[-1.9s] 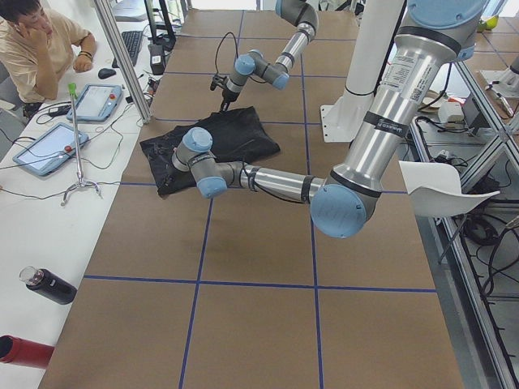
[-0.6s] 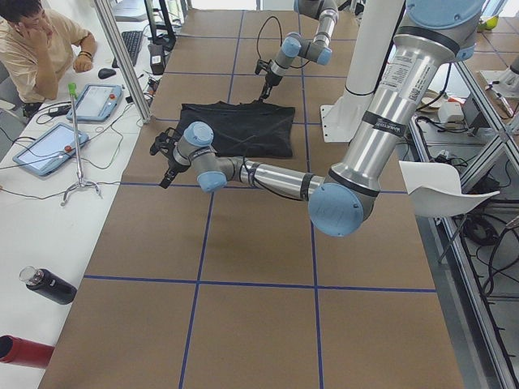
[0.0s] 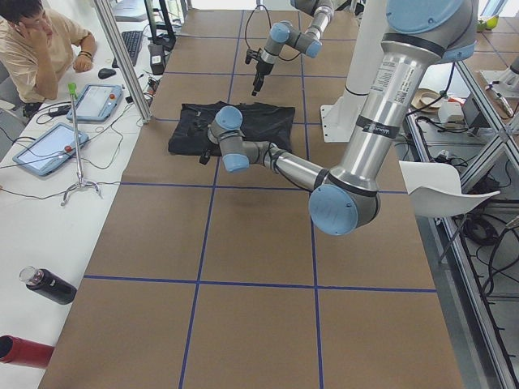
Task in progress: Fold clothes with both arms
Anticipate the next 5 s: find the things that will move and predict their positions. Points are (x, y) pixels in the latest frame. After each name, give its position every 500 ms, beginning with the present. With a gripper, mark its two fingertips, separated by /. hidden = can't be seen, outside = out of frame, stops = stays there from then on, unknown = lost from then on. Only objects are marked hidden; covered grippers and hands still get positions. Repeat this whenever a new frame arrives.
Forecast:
robot's left gripper: (202, 160)/(210, 142) (255, 154)/(259, 136) (285, 154)/(286, 139) (287, 154)/(287, 145) (286, 157)/(286, 149) (286, 158)/(287, 150) (286, 151)/(286, 151) stops
robot's right gripper: (253, 95)/(253, 87) (254, 90)/(254, 81) (254, 90)/(254, 80) (254, 90)/(255, 81) (255, 90)/(255, 81) (256, 91)/(257, 82) (266, 100)/(268, 91) (273, 107)/(276, 100) (270, 109)/(273, 102) (268, 110)/(270, 104) (268, 111)/(270, 105)

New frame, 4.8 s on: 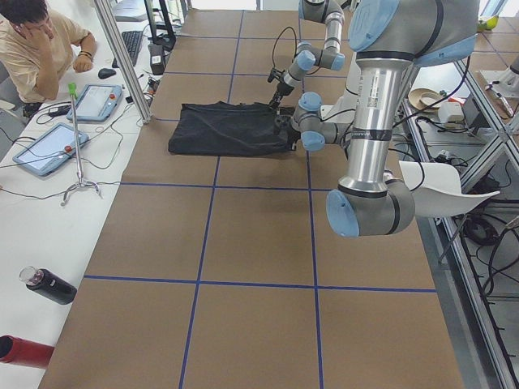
black garment: (234, 130) (234, 130) (234, 130) (234, 130) (234, 130) (235, 128) (240, 123) (249, 118) (239, 120) (229, 122) (224, 122)
robot's left gripper: (287, 148)/(287, 148) (286, 148)/(286, 148) (286, 147)/(286, 147) (286, 147)/(286, 147) (286, 147)/(286, 147) (287, 144)/(287, 144) (293, 128)/(293, 128) (297, 114)/(297, 114) (258, 116)/(258, 116) (221, 123)/(221, 123) (196, 133)/(197, 132)
robot's right gripper: (268, 111)/(270, 105) (268, 110)/(269, 107) (268, 110)/(269, 108) (268, 111)/(269, 106) (268, 110)/(268, 108) (267, 108)/(267, 107) (275, 97)/(275, 96) (278, 83)/(278, 83) (251, 86)/(251, 86) (230, 94)/(231, 94) (215, 97)/(215, 96)

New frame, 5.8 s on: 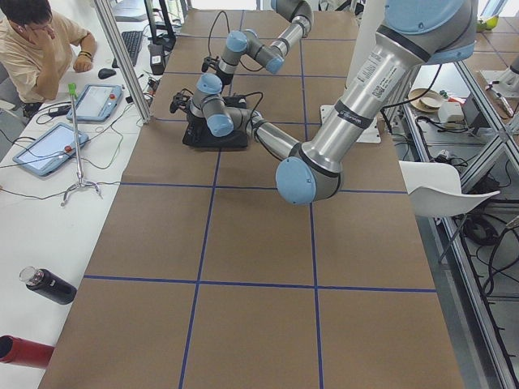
robot's left gripper: (185, 143)/(193, 129) (185, 144)/(193, 129) (186, 143)/(194, 128) (187, 142)/(195, 127) (188, 139)/(196, 124) (192, 137)/(200, 122) (209, 145)/(219, 130) (206, 179)/(222, 165) (203, 237)/(221, 217) (223, 274)/(236, 247) (241, 278)/(251, 249)
robot's right gripper: (211, 104)/(216, 94) (229, 119)/(231, 111) (221, 116)/(224, 109) (198, 104)/(201, 98) (179, 93)/(183, 87) (179, 94)/(185, 84) (205, 78)/(208, 67) (237, 42)/(235, 32) (262, 15)/(259, 6) (275, 4)/outside (271, 2)/outside

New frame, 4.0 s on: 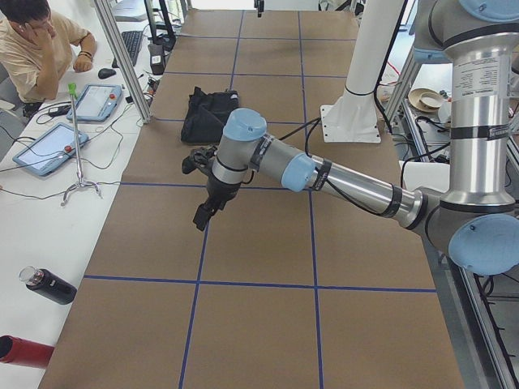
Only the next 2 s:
robot's left gripper: (203, 236)/(221, 217) (223, 274)/(236, 247) (241, 278)/(251, 249) stops
robot's right gripper: (262, 15)/(259, 6) (275, 4)/outside (271, 2)/outside stops

